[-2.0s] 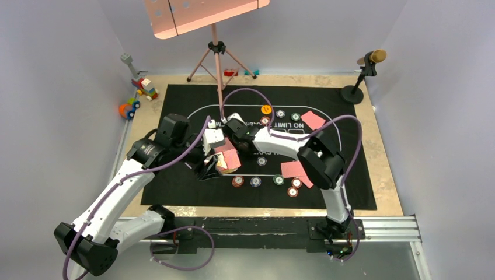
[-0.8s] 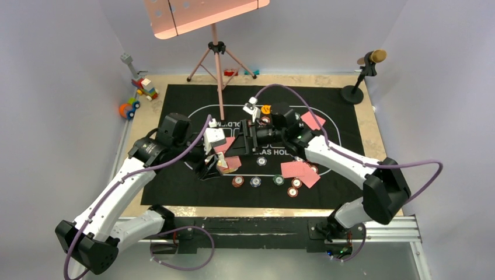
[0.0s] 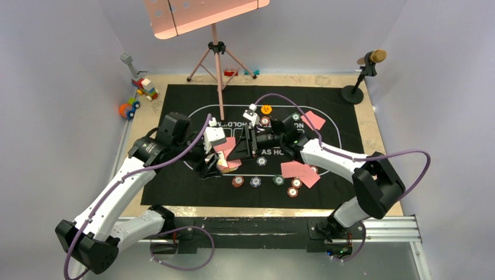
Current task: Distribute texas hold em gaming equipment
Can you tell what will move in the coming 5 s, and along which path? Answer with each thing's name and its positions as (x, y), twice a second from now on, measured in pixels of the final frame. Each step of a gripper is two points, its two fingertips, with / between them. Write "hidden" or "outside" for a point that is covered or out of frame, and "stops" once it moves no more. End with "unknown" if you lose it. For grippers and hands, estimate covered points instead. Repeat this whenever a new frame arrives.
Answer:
red-backed playing card: (232, 159) (234, 157) (241, 154) (251, 138) (261, 122) (258, 142) hidden hidden hidden (271, 138) hidden
robot's right gripper: (228, 158)/(231, 159) (233, 155)/(235, 157) (243, 153)/(244, 153) (256, 136)/(256, 136) (265, 118)/(265, 118) (273, 130)/(273, 130) (267, 132)/(268, 132) (258, 140)/(265, 136) (244, 130)/(260, 125) (237, 136)/(250, 134) (223, 156)/(232, 155)

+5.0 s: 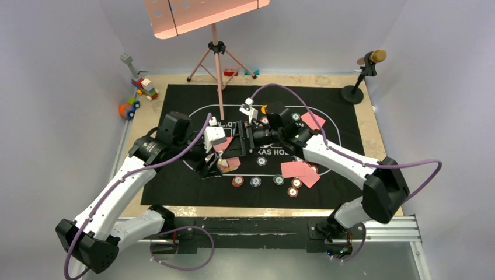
robot's right gripper: (222, 156)/(232, 155) (224, 160)/(231, 161) (231, 157)/(233, 158) (233, 153)/(239, 156) (221, 158)/(223, 159) (221, 158)/(222, 159) (223, 160)/(224, 161) (222, 158)/(223, 159) (221, 159)/(224, 160) (224, 154)/(229, 156) (230, 155)/(233, 156)

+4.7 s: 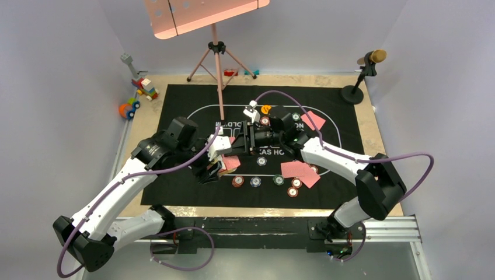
red-backed playing card: (231, 159) (234, 159) (236, 158) (236, 156) (240, 151) (250, 141) (256, 140) (258, 144) stops
robot's right gripper: (225, 154)/(229, 156) (233, 153)/(235, 154) (236, 152)/(241, 154) (232, 159)/(235, 160) (240, 152)/(242, 153) (252, 143)/(252, 143) (258, 143)/(258, 143) (258, 144)/(260, 145) (262, 147)/(270, 149) (259, 131)/(273, 134) (229, 154)/(240, 152)

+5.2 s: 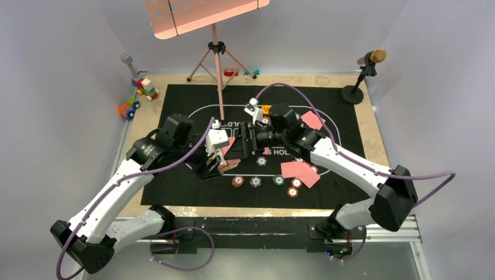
red-backed playing card: (231, 156) (231, 156) (234, 154) (242, 150) (248, 146) (253, 143) stops
robot's right gripper: (225, 157)/(236, 155) (225, 154)/(231, 155) (233, 151)/(237, 152) (242, 147)/(244, 147) (254, 140)/(254, 140) (255, 141)/(255, 141) (255, 138)/(256, 138) (260, 143)/(269, 144) (245, 129)/(257, 129) (232, 151)/(244, 150) (216, 163)/(228, 161)

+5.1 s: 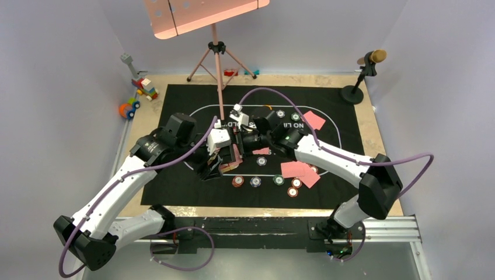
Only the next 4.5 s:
red playing card box: (228, 161) (227, 161) (224, 173) (218, 184) (215, 189) stops
robot's left gripper: (217, 159)/(222, 174) (217, 157)/(222, 173) (206, 141)/(217, 161) (185, 128)/(202, 142) (179, 132)/(198, 143) (164, 124)/(186, 128) (162, 124)/(184, 125) (160, 127)/(181, 127) (167, 128)/(187, 130) (172, 136)/(191, 140)
robot's right gripper: (214, 164)/(226, 162) (217, 162)/(219, 162) (223, 162)/(224, 163) (216, 183)/(218, 183) (216, 192)/(228, 186) (240, 152)/(255, 146) (312, 114)/(333, 122) (339, 121)/(359, 133) (337, 123)/(358, 133) (329, 122)/(351, 129)

